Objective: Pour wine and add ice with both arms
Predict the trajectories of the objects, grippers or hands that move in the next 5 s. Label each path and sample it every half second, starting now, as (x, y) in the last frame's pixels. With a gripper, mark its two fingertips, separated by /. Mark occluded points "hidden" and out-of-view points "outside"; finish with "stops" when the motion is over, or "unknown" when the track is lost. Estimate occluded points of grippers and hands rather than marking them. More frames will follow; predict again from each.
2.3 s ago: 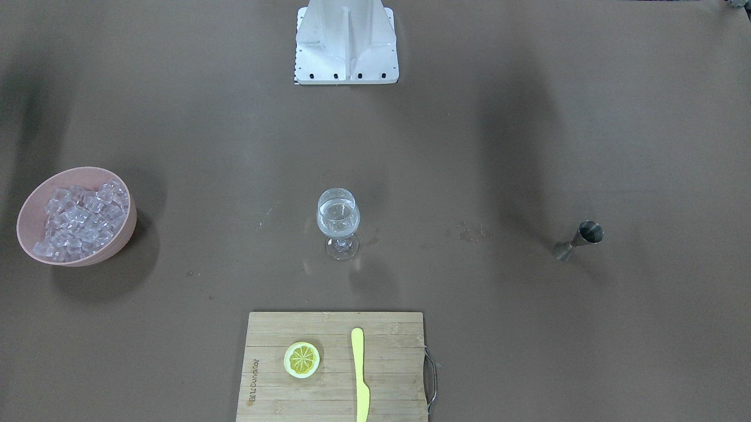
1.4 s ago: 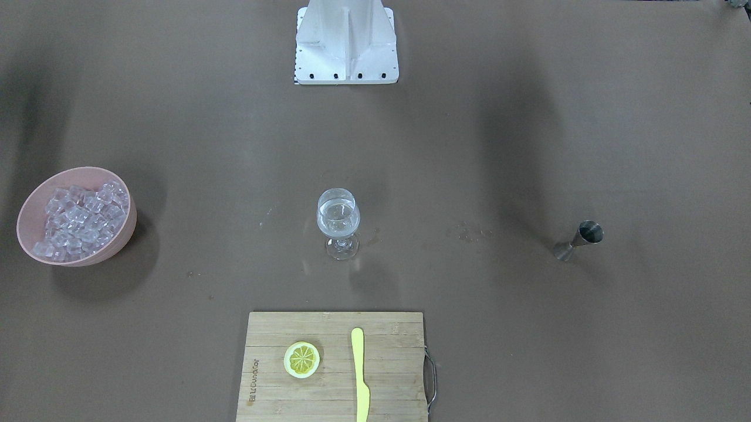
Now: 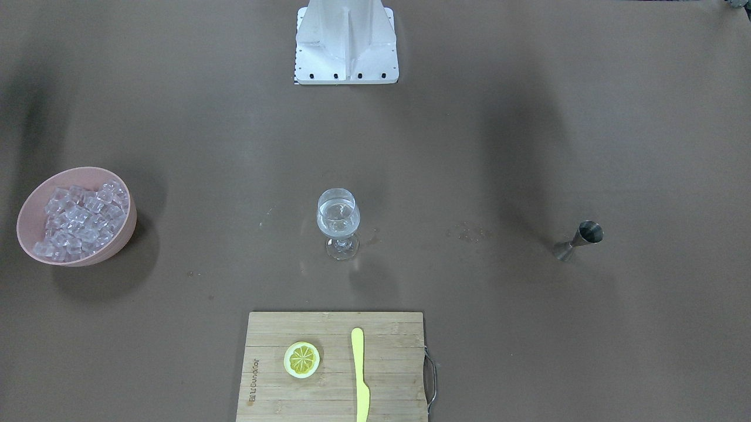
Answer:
robot's left gripper: outside outside outside/(735, 131) (749, 142)/(692, 117) (696, 157)/(639, 142) (653, 153)/(595, 152) (633, 149)/(578, 159) (608, 177)/(565, 196) (619, 196)/(581, 219) (621, 211)/(586, 235) (622, 219)/(588, 242)

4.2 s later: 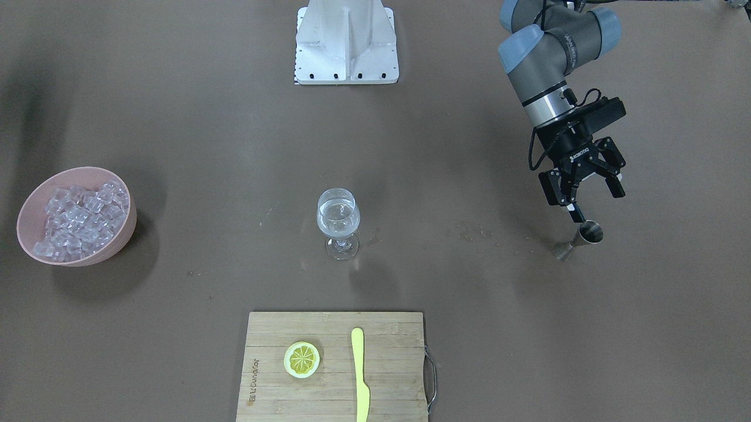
steel jigger: (580, 239) (580, 239) (580, 239) (580, 239) (580, 239) (578, 239) (573, 237) (569, 236) (539, 222) (495, 199) (465, 184)
robot's left gripper: (622, 201)/(585, 225) (621, 217)/(587, 240) (621, 221)/(587, 245) (611, 233)/(577, 255) (602, 239)/(569, 259) (598, 246)/(578, 258) (592, 251)/(583, 256) (576, 250)/(566, 255) (539, 247)/(526, 248) (482, 221)/(470, 215) (465, 204)/(455, 195)

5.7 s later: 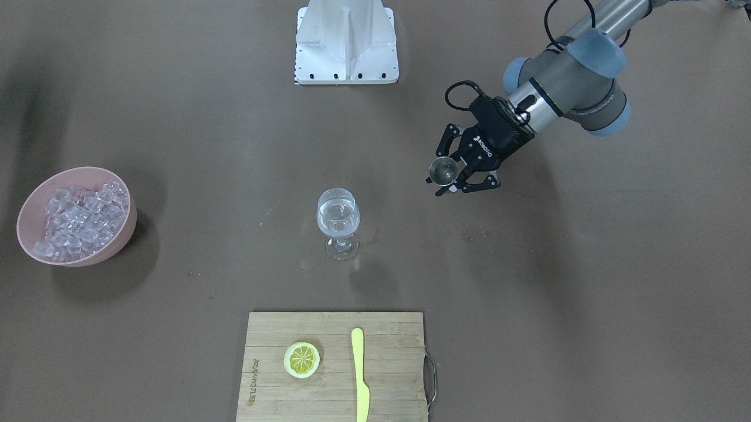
steel jigger: (446, 177) (421, 174) (397, 171) (383, 172) (370, 173) (370, 175) (370, 178) (371, 180) (371, 181) stops
robot's left gripper: (437, 195)/(430, 184) (404, 192)/(396, 181) (381, 189)/(374, 178) (366, 187)/(360, 176) (368, 192)/(361, 182) (370, 195)/(362, 184) (372, 199)/(364, 189) (373, 199)/(366, 189) (371, 198)/(364, 188) (373, 201)/(367, 192) (378, 207)/(371, 197)

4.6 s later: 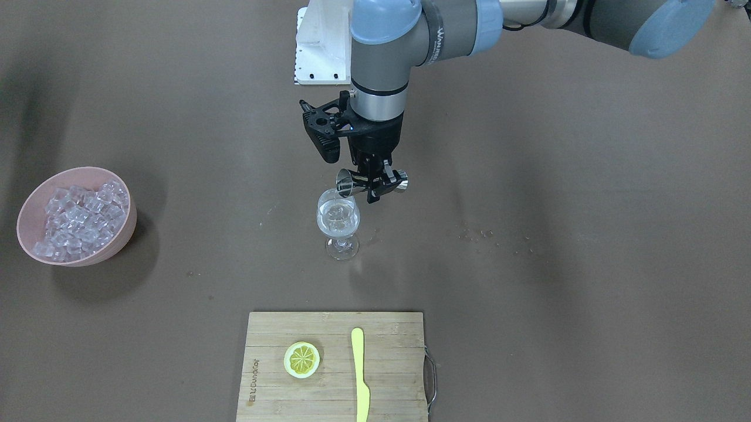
steel jigger: (371, 183) (375, 187) (374, 189) (373, 191) (379, 194) (378, 194) (373, 191) (370, 190) (367, 189) (389, 197) (431, 212)
robot's left gripper: (374, 202)/(368, 192) (379, 208)/(373, 198) (383, 213)/(377, 204) (377, 211)/(373, 203) (383, 216)/(380, 208) (381, 216)/(380, 208) (375, 211)/(375, 203) (375, 210)/(375, 203) (371, 209)/(371, 202) (371, 215)/(370, 207) (412, 235)/(408, 225)

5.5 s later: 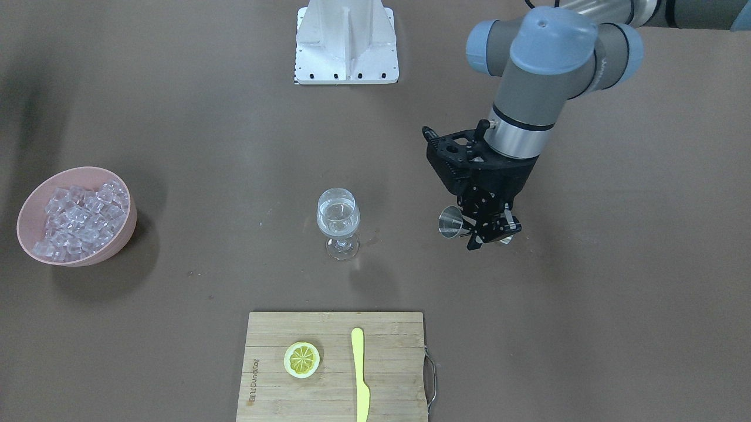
steel jigger: (471, 226) (485, 213) (505, 204) (534, 203) (561, 204) (574, 214) (587, 223) (598, 231) (593, 230) stops
robot's left gripper: (470, 247)/(463, 235) (490, 225)/(480, 214) (508, 219)/(494, 211) (513, 228)/(499, 227) (572, 222)/(560, 223) (609, 229)/(597, 231) (614, 243)/(602, 246) (606, 245)/(595, 248) (602, 243)/(589, 245) (615, 234)/(577, 237) (637, 230)/(594, 231)

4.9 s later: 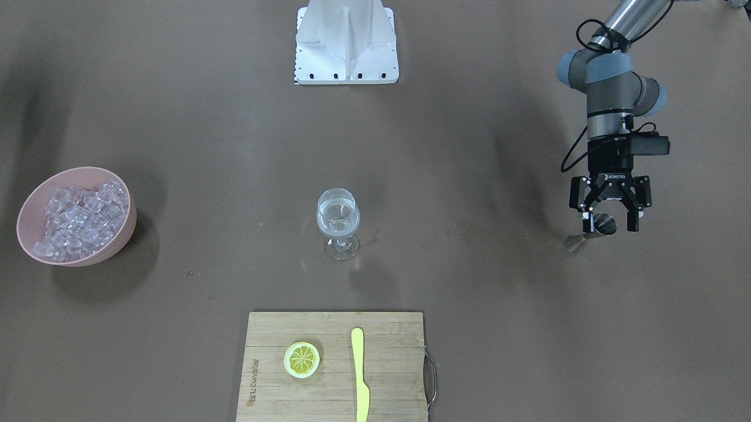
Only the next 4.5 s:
robot's left gripper: (632, 230)/(590, 232) (673, 219)/(625, 215) outside/(733, 176) outside outside outside stops
robot's right gripper: outside outside outside outside outside outside outside (61, 198)/(10, 191) (103, 216)/(54, 208) (99, 221)/(66, 215)

